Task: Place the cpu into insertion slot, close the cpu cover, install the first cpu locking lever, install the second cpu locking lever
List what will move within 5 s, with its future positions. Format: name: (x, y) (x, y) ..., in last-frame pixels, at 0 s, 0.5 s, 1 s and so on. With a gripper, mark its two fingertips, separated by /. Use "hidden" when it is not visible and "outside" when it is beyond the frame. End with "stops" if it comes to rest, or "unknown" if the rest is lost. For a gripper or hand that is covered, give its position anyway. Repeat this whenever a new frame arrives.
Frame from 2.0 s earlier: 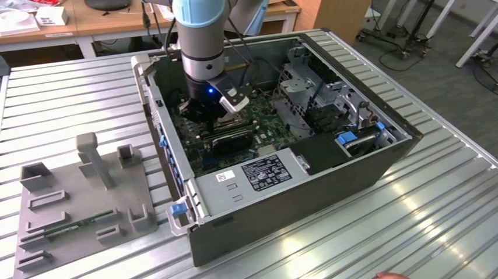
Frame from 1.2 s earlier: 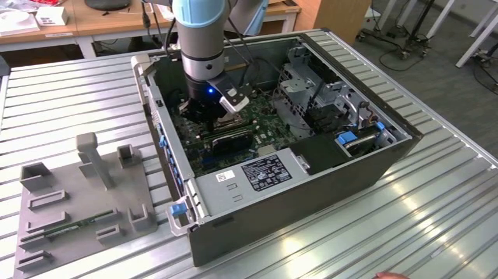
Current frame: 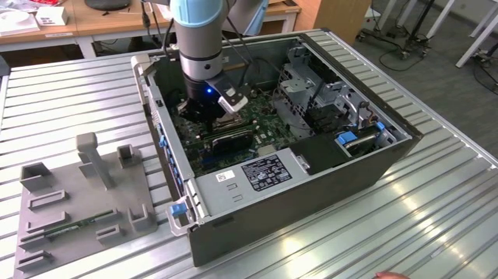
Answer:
gripper: (210, 131)/(210, 131) (210, 129)/(210, 129) (210, 126)/(210, 126) (210, 124)/(210, 124) (210, 123)/(210, 123) (212, 123)/(212, 123) (218, 121)/(218, 121) (225, 119)/(224, 119) (228, 118)/(228, 118) stops

